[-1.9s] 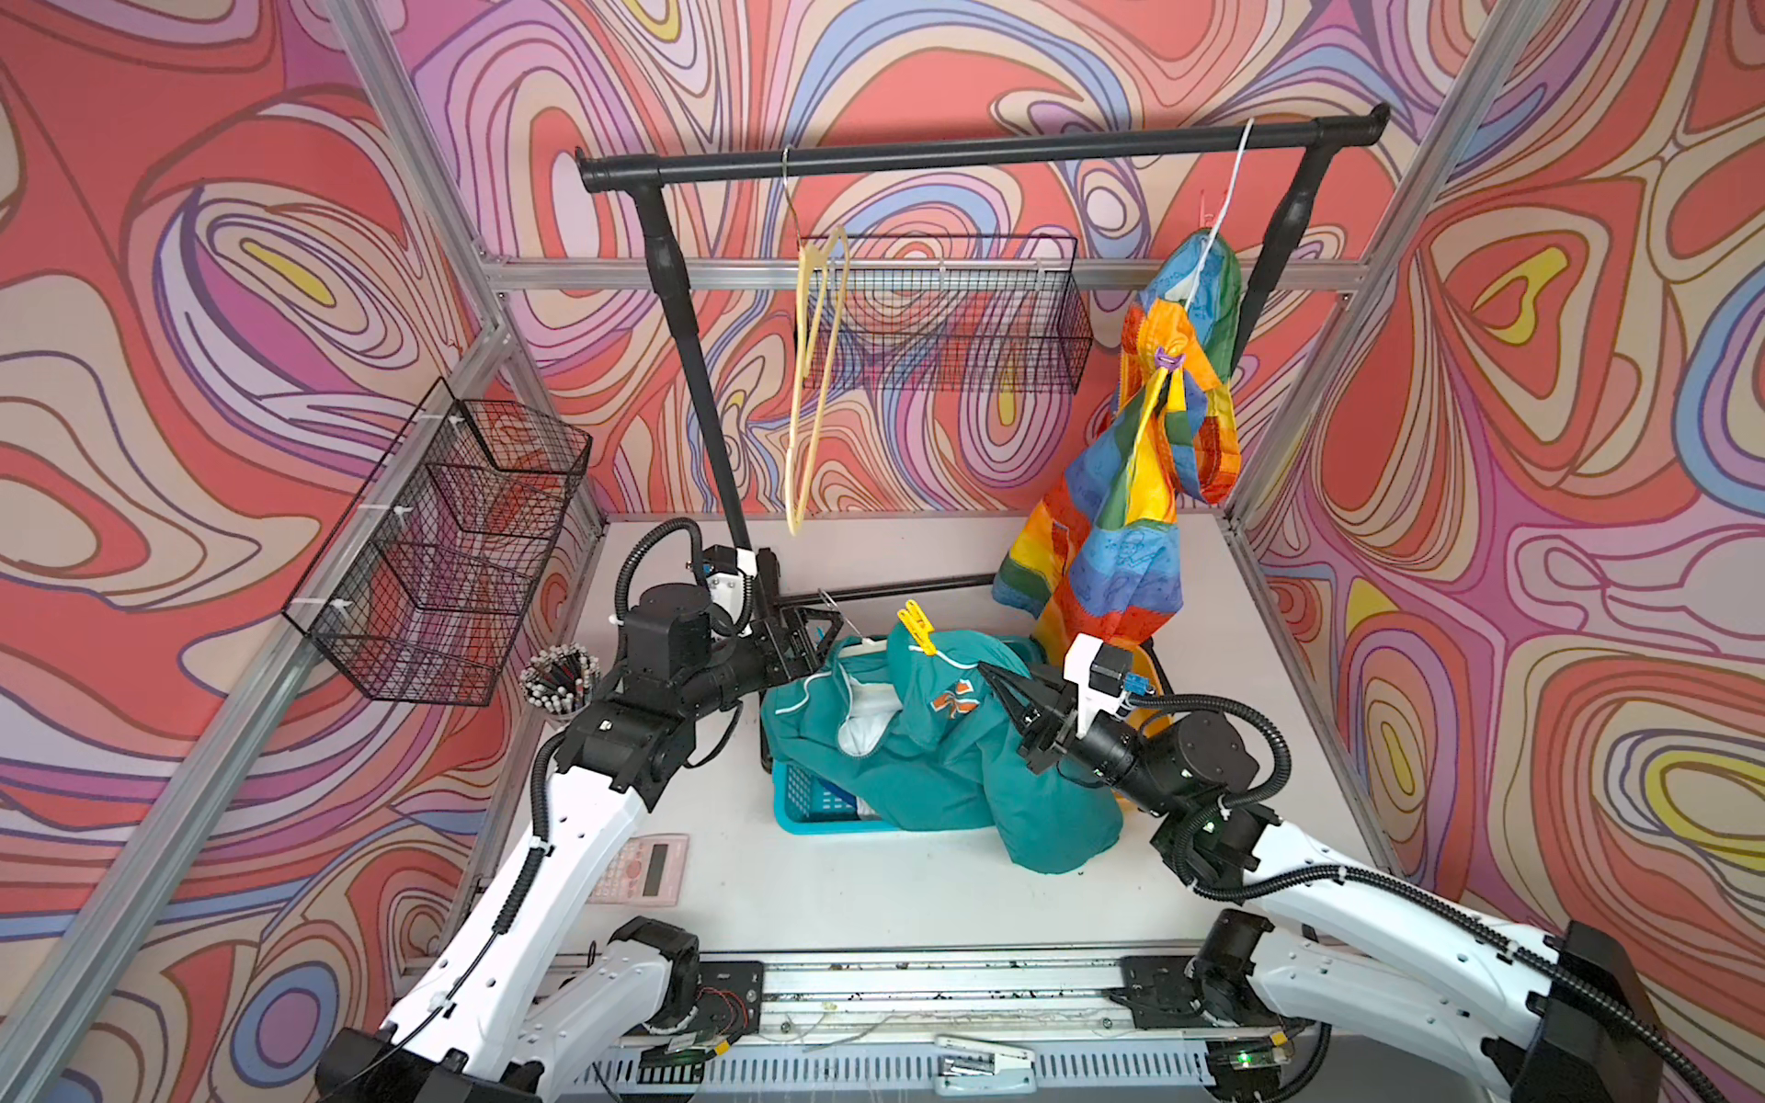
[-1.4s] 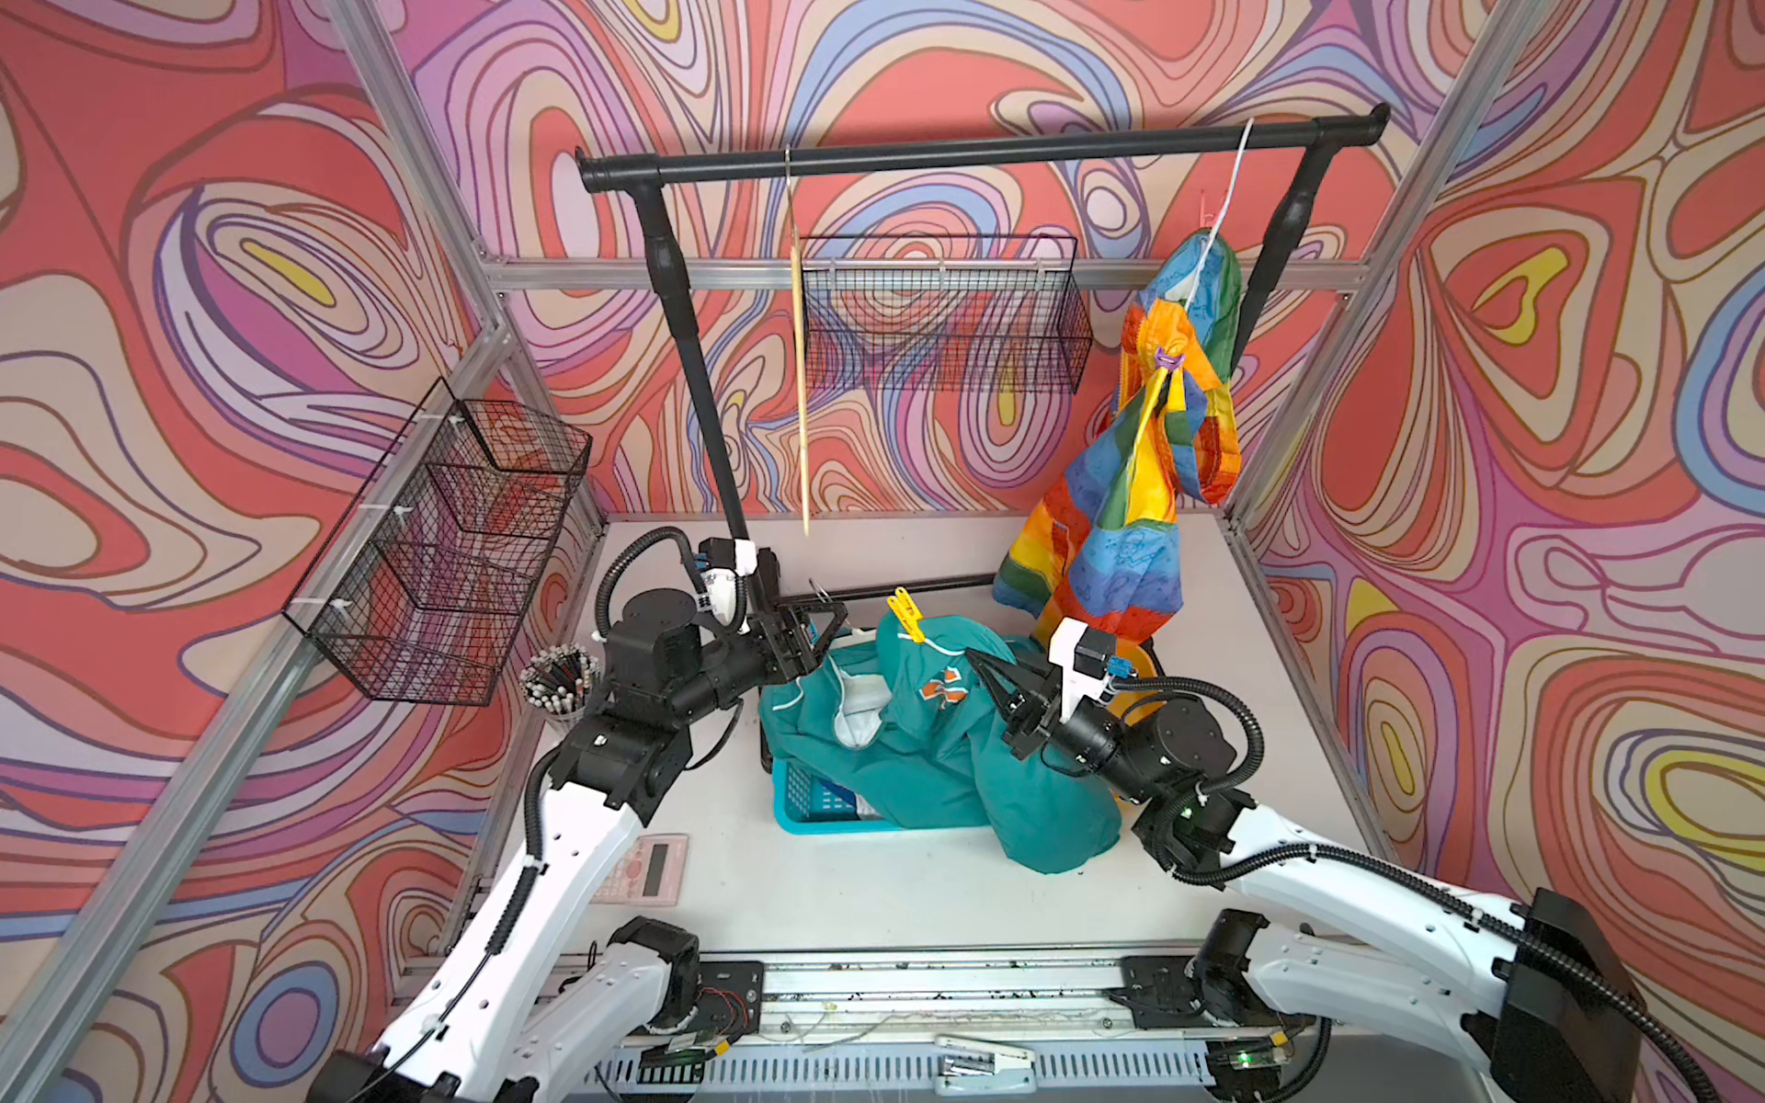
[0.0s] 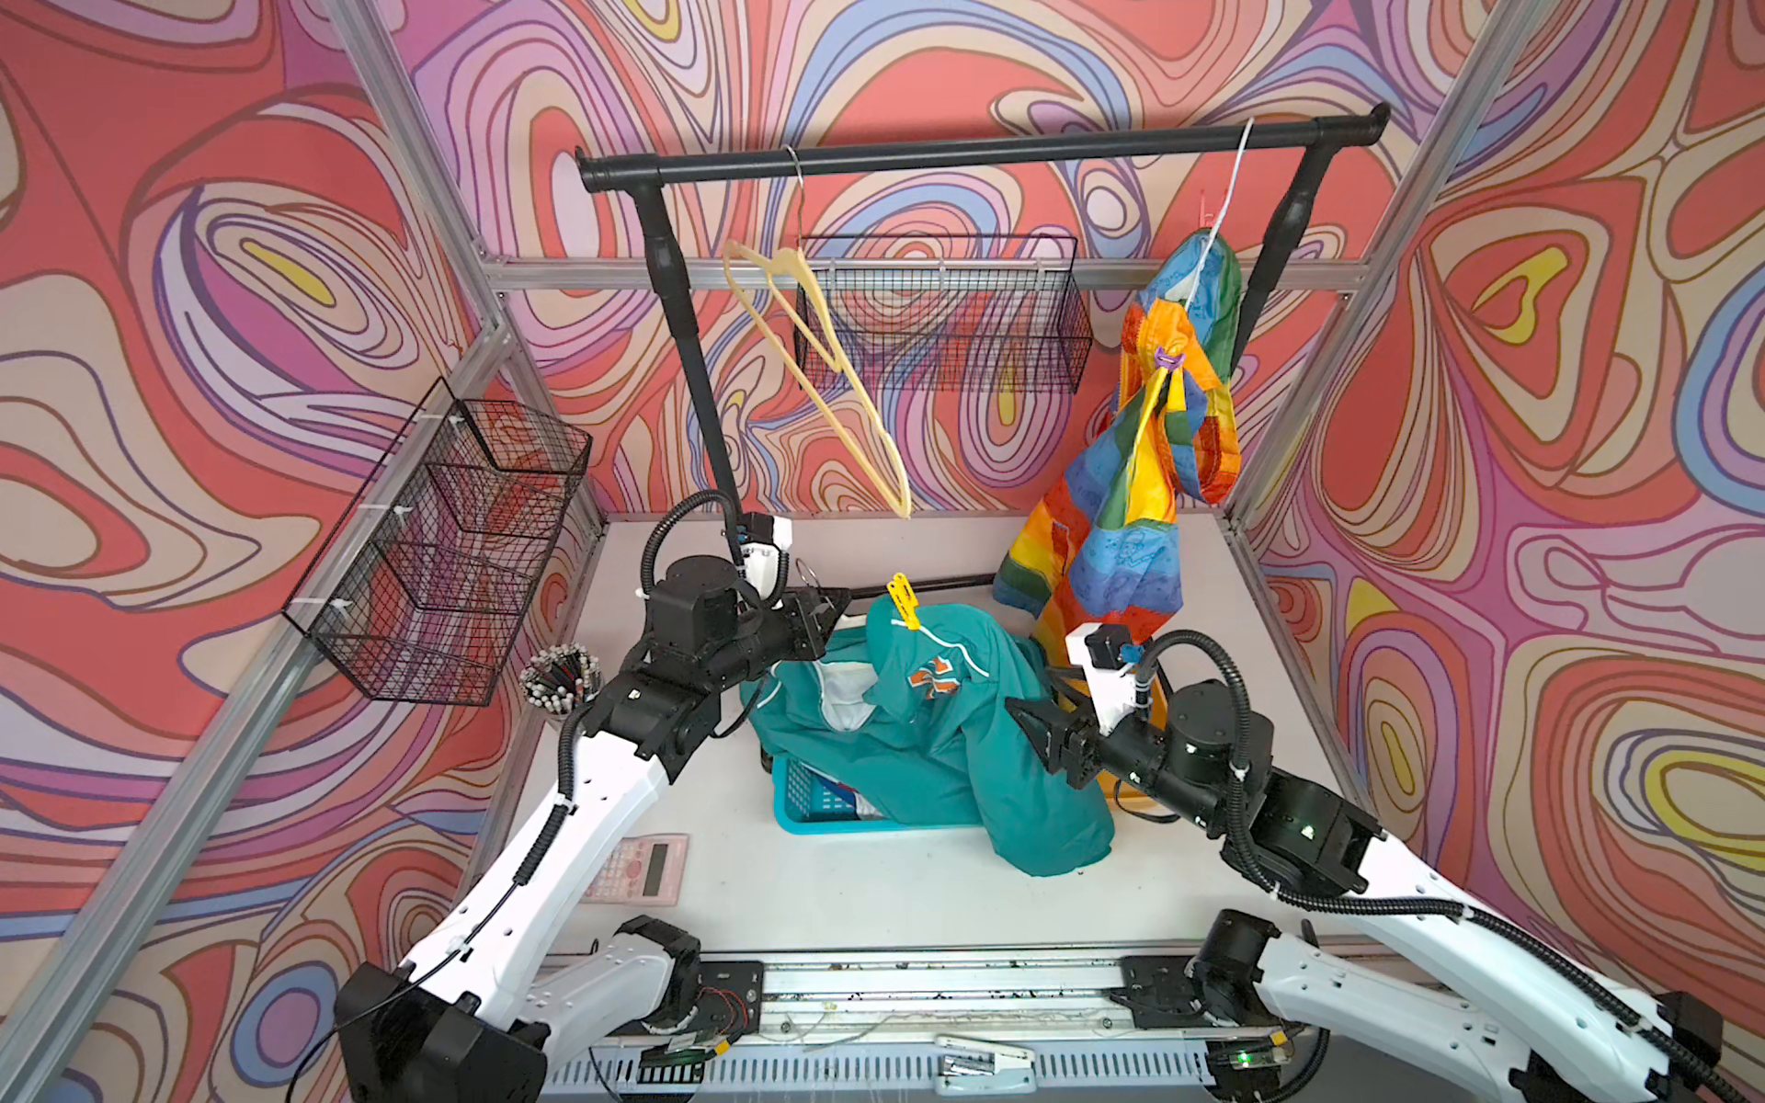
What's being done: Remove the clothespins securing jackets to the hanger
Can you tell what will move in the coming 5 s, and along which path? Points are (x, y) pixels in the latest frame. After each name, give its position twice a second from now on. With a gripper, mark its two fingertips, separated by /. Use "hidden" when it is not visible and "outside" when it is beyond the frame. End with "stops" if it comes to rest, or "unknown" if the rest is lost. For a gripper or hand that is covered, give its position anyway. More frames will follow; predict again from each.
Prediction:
yellow clothespin: (902, 598) (910, 608) (913, 611) (923, 620) (936, 627) (949, 633) (961, 642) (967, 653) (971, 668) (972, 683) (971, 693)
white hanger: (863, 654) (866, 655) (867, 656) (874, 661) (885, 664) (897, 668) (907, 673) (913, 677) stops
robot's left gripper: (846, 594)/(848, 594) (848, 596)/(850, 596) (855, 594)/(857, 594) (860, 618)/(863, 619) (880, 629)/(882, 629) (880, 615)/(883, 615) (890, 619)/(893, 620) (896, 627)/(898, 628) (903, 642)/(905, 643) stops
robot's right gripper: (1006, 703)/(1041, 676) (982, 744)/(982, 744) (949, 658)/(949, 658) (958, 663)/(958, 663) (969, 695)/(1003, 679) (988, 713)/(1041, 687) (1006, 700)/(1053, 670) (959, 676)/(1002, 644) (965, 674)/(992, 648) (958, 671)/(976, 652) (957, 668)/(963, 661)

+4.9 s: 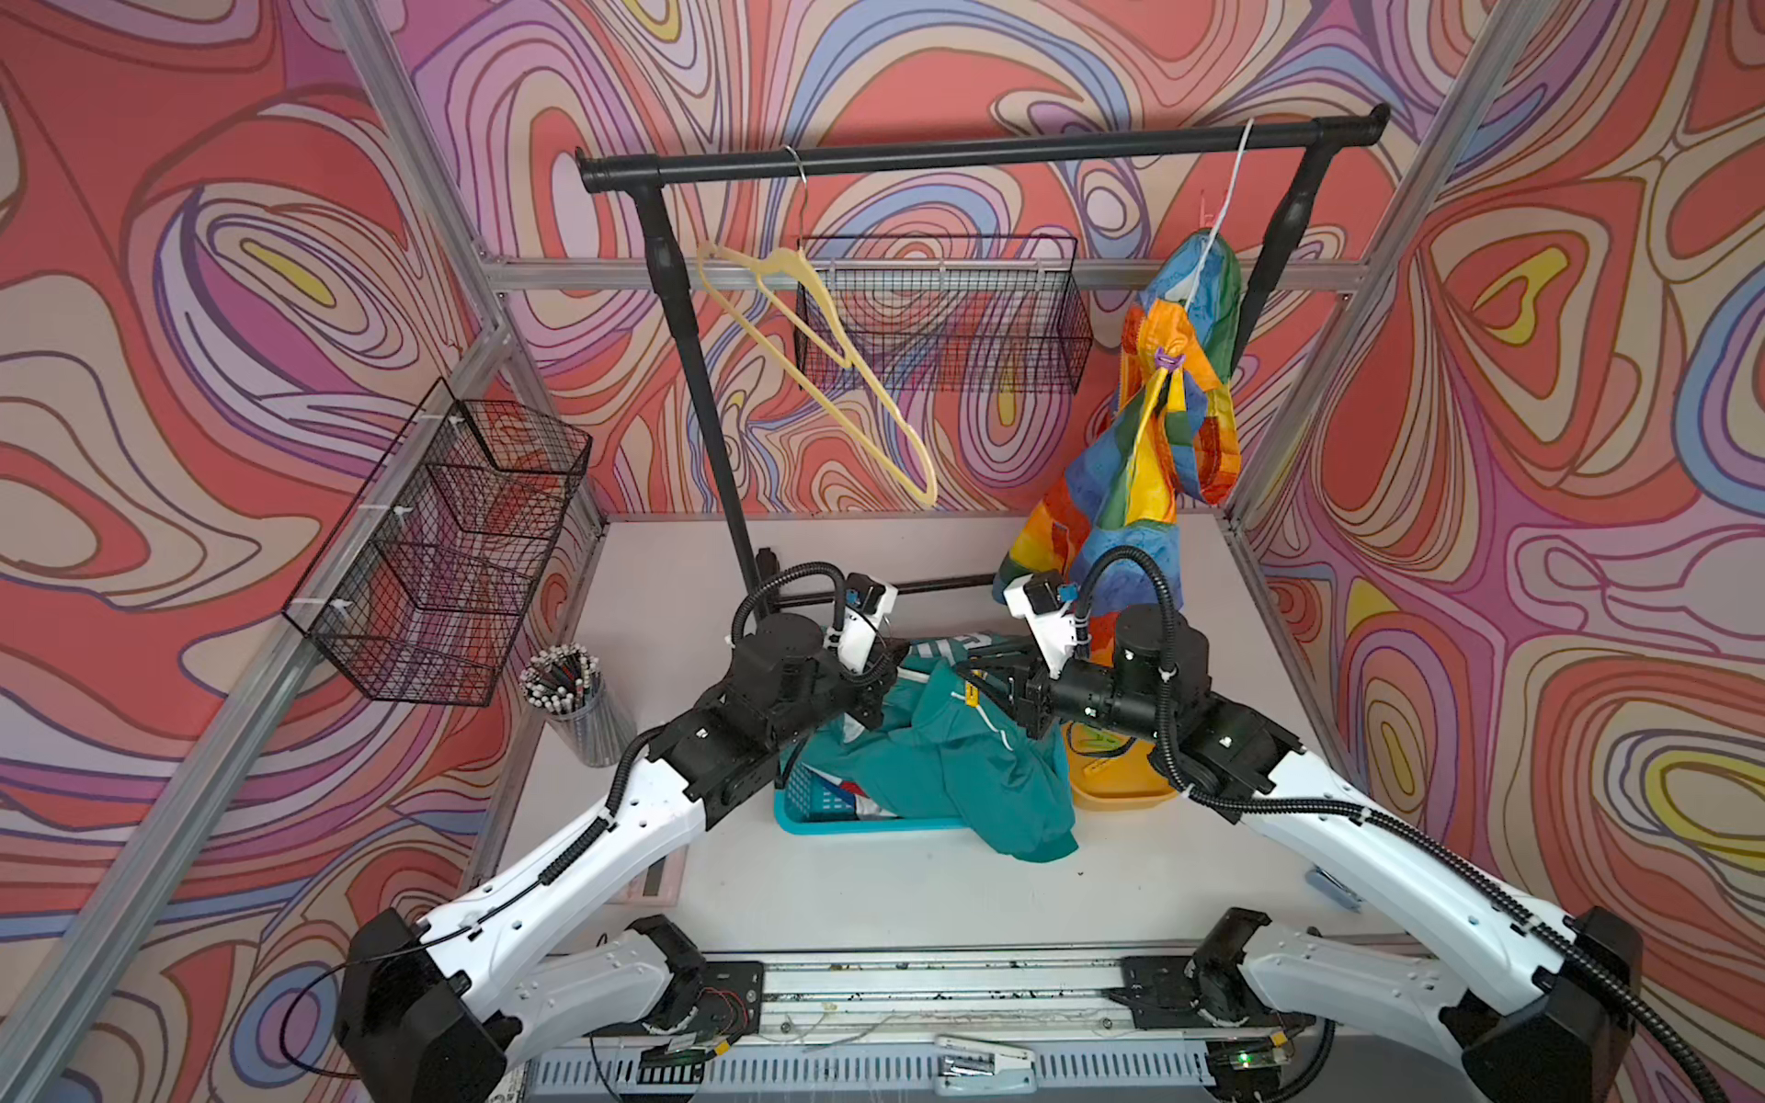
yellow clothespin: (971, 692) (971, 695) (1056, 656) hidden hidden (1095, 741) (1095, 745) hidden hidden hidden hidden
robot's left gripper: (908, 646)/(910, 647) (908, 647)/(909, 649) (904, 646)/(906, 647) (905, 646)/(907, 647) (905, 647)/(907, 648) (914, 653)/(916, 654) (926, 648)/(928, 650) (929, 646)/(931, 648) (852, 610)/(905, 638) (808, 619)/(862, 619) (825, 615)/(873, 607)
robot's right gripper: (958, 667)/(965, 659) (965, 661)/(965, 660) (1059, 624)/(1060, 623) (1116, 718)/(1117, 718) (1084, 706)/(1140, 707) (1028, 642)/(1070, 620) (978, 698)/(1002, 668) (981, 713)/(982, 711) (997, 715)/(997, 714) (988, 721)/(989, 721) (976, 721)/(977, 721)

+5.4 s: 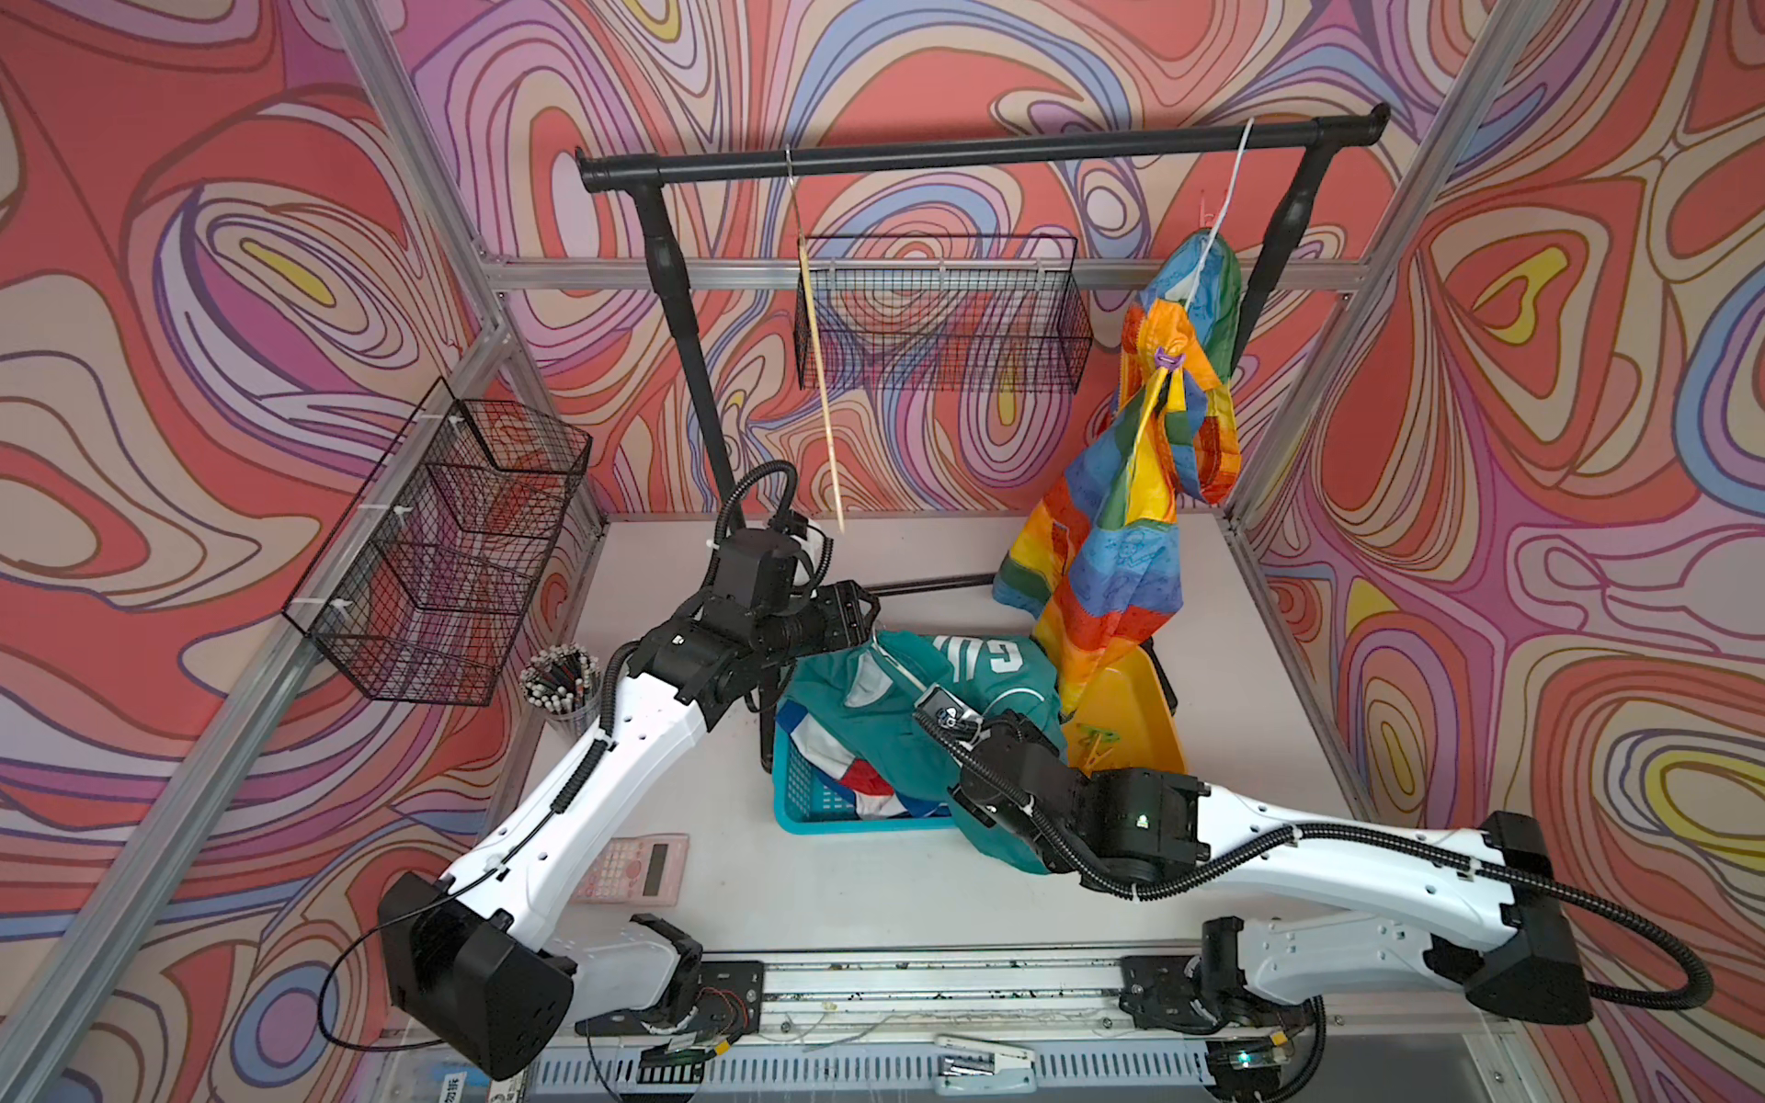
robot's left gripper: (841, 612)/(879, 604) (836, 612)/(871, 603) (840, 613)/(870, 604) (841, 612)/(867, 604) (832, 610)/(858, 600) (837, 610)/(857, 602) (829, 612)/(861, 598) (827, 610)/(854, 597) (836, 602)/(847, 597) stops

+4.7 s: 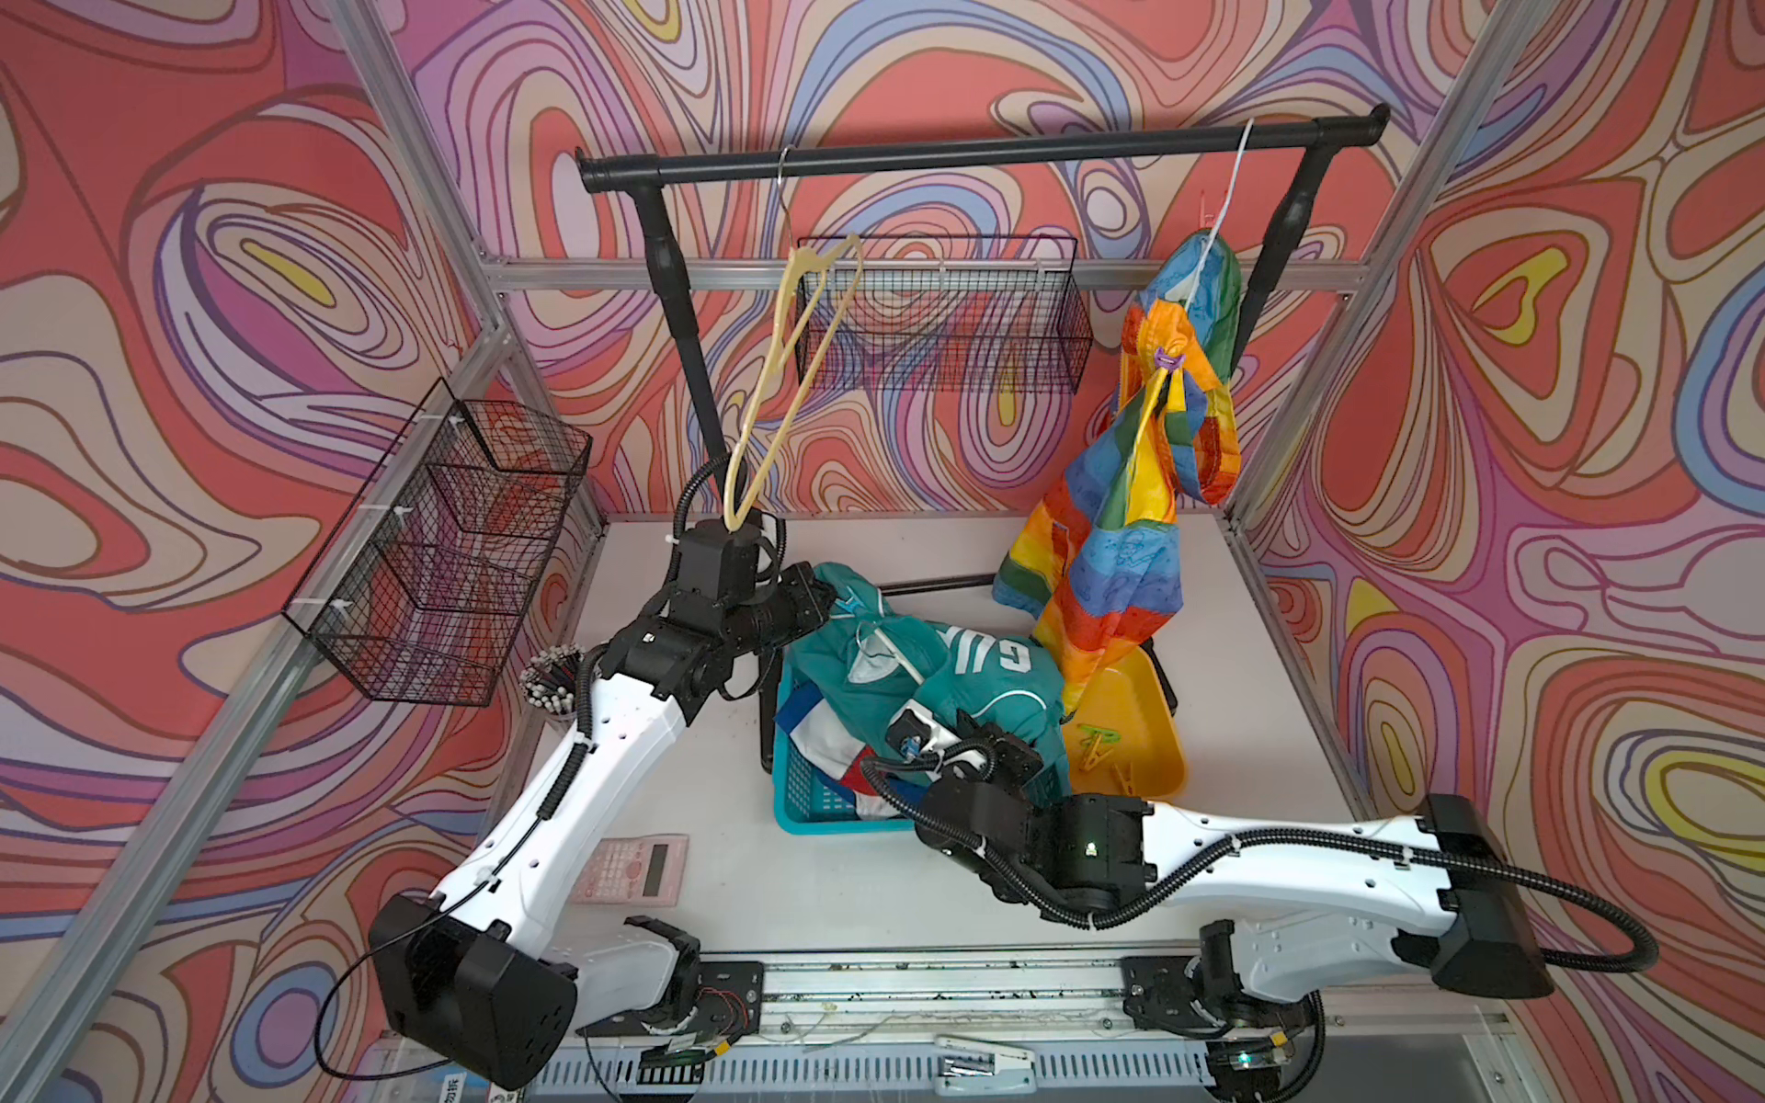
white hanger: (891, 651) (888, 650) (886, 648) (881, 644) (880, 642) (880, 642) (885, 637) (898, 622) (910, 607) stops
yellow hanger: (789, 361) (795, 362) (801, 364) (798, 364) (806, 364) (814, 364) (820, 364) stops
robot's left gripper: (831, 593)/(836, 591) (821, 601)/(851, 585) (824, 611)/(853, 594) (822, 609)/(848, 592) (825, 599)/(841, 587) (825, 596)/(835, 587) (813, 593)/(822, 586) (794, 605)/(804, 597) (862, 721)/(874, 721) (1050, 839)/(1064, 852) (1141, 792)/(1153, 803)
robot's right gripper: (958, 717)/(959, 716) (952, 719)/(952, 719) (946, 709)/(946, 708) (946, 706)/(947, 705) (944, 703)/(945, 703) (944, 703)/(944, 703) (943, 708)/(944, 707) (954, 694)/(955, 694) (966, 663)/(966, 663) (968, 644)/(968, 644) (960, 647)/(960, 647)

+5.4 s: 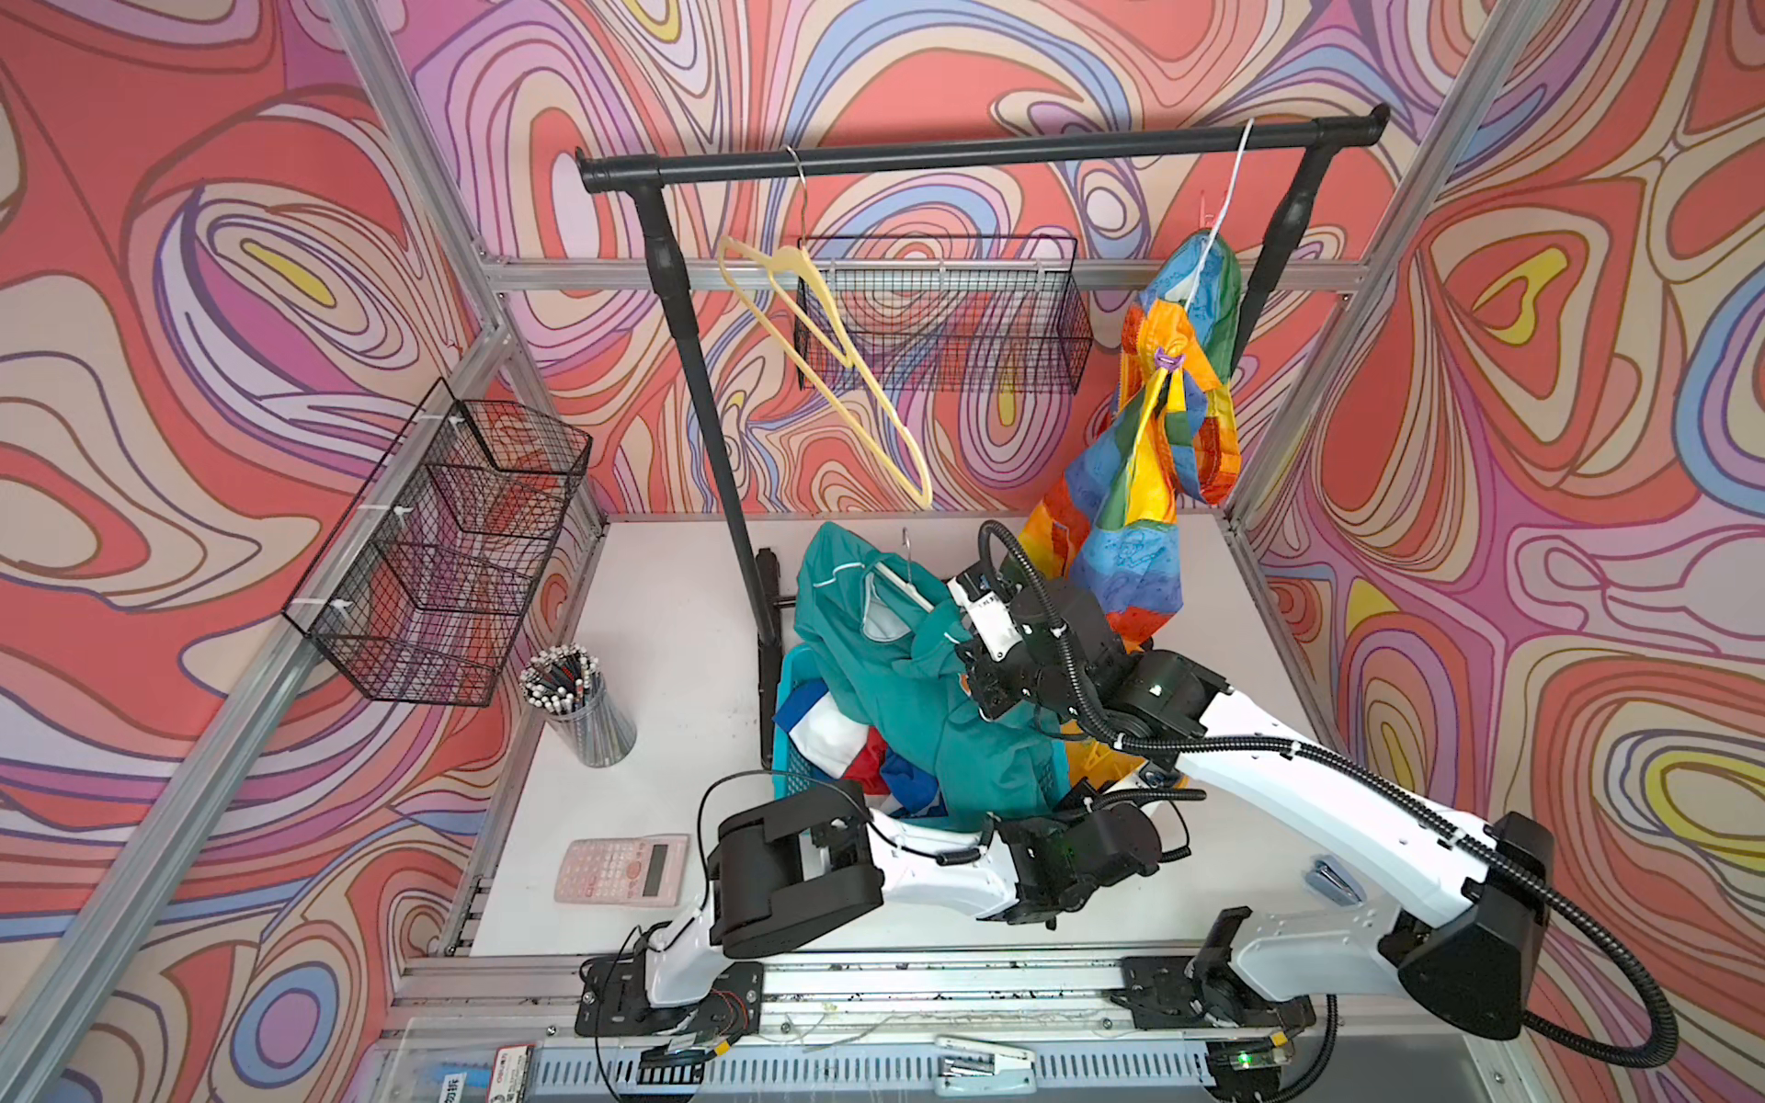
teal jacket: (927, 684) (921, 684) (915, 684) (914, 686) (921, 711) (924, 720) (924, 728) stops
white hanger: (907, 596) (906, 594) (905, 593) (904, 596) (899, 609) (899, 620) (899, 626) (899, 631) (896, 638) stops
robot's left gripper: (1132, 784)/(1143, 794) (1114, 768)/(1148, 794) (1118, 795)/(1175, 847) (1014, 771)/(1074, 821) (849, 632)/(916, 662) (881, 600)/(922, 620) (910, 603)/(913, 604) (904, 600)/(906, 601) (890, 604)/(891, 604) (881, 605)/(883, 606) (872, 604)/(875, 605)
robot's right gripper: (959, 647)/(960, 647) (960, 648)/(961, 648) (961, 647)/(961, 647) (960, 656)/(961, 656) (957, 672)/(957, 671) (951, 677)/(952, 676) (955, 681)/(956, 680) (961, 694)/(989, 669) (985, 718)/(1007, 697) (998, 724)/(1009, 714) (1017, 718)/(1017, 718)

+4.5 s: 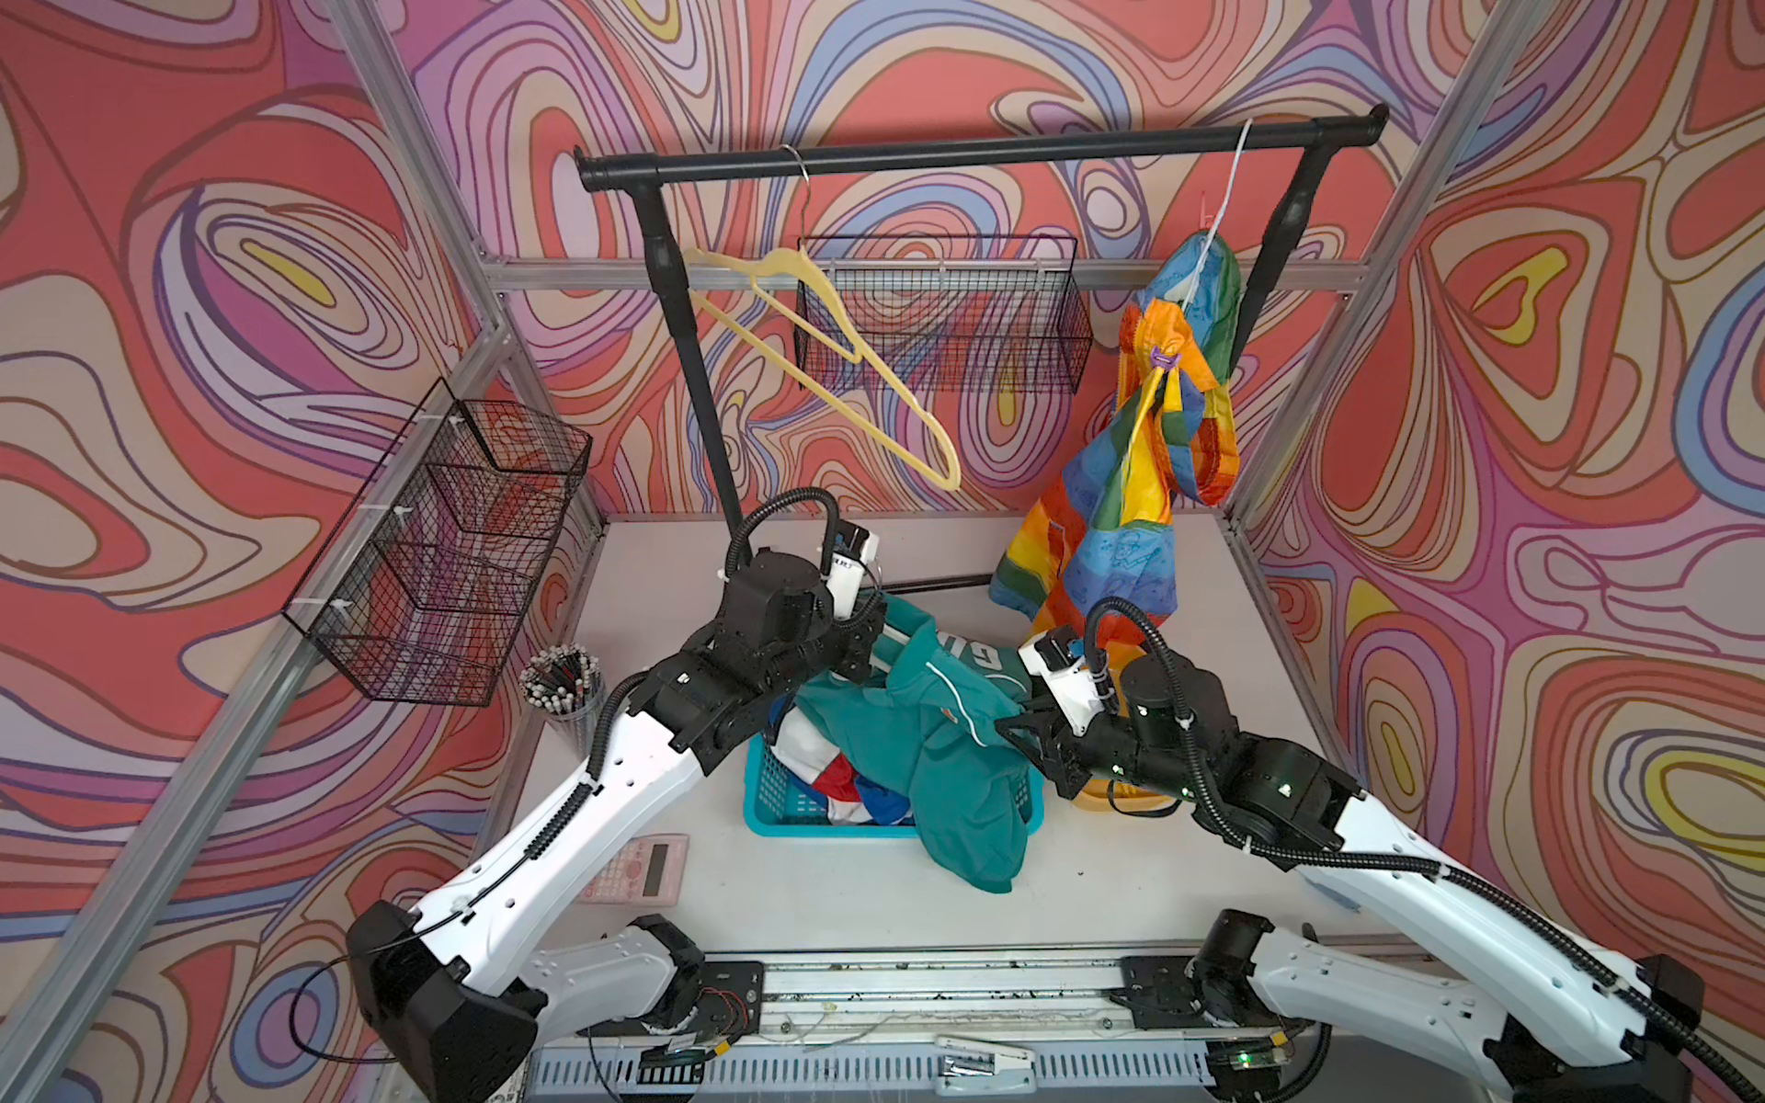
robot's left gripper: (881, 605)/(883, 606) (872, 604)/(875, 605) (850, 616)/(852, 617) (840, 628)/(842, 628) (837, 632)/(839, 633) (839, 614)/(841, 615) (840, 614)/(842, 615) (845, 614)/(847, 614) (829, 627)/(830, 627) (822, 636)/(823, 637) (808, 640)/(810, 640)
robot's right gripper: (998, 724)/(1009, 714) (1017, 718)/(1017, 718) (1022, 712)/(1022, 712) (1026, 687)/(1026, 687) (1017, 678)/(1035, 670) (1016, 732)/(1044, 706) (991, 722)/(1024, 687) (997, 696)/(997, 696) (1031, 675)/(1031, 675) (1037, 648)/(1037, 648) (1043, 633)/(1043, 633)

